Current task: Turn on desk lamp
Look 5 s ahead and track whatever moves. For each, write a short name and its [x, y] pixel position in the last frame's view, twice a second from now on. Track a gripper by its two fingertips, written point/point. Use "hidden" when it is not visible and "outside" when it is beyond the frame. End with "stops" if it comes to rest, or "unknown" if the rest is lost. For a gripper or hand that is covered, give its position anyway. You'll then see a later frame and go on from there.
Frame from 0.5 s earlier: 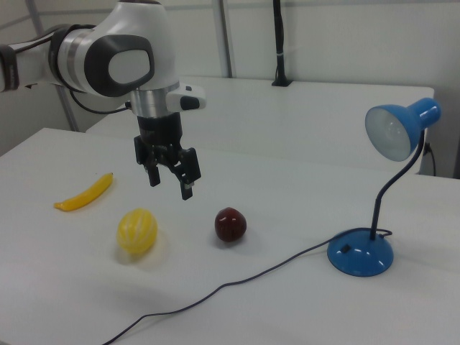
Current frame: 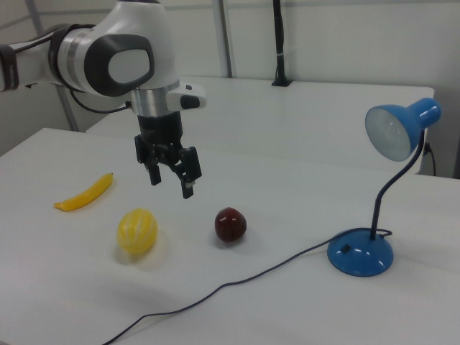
black robot gripper: [156, 183]/[188, 196] [192, 187]/[211, 195] [229, 192]/[235, 194] [283, 214]/[287, 215] [316, 228]/[320, 229] [336, 236]/[339, 237] [346, 244]/[349, 245] [347, 246]/[350, 247] [349, 244]/[353, 244] [314, 222]/[324, 229] [261, 192]/[279, 207]

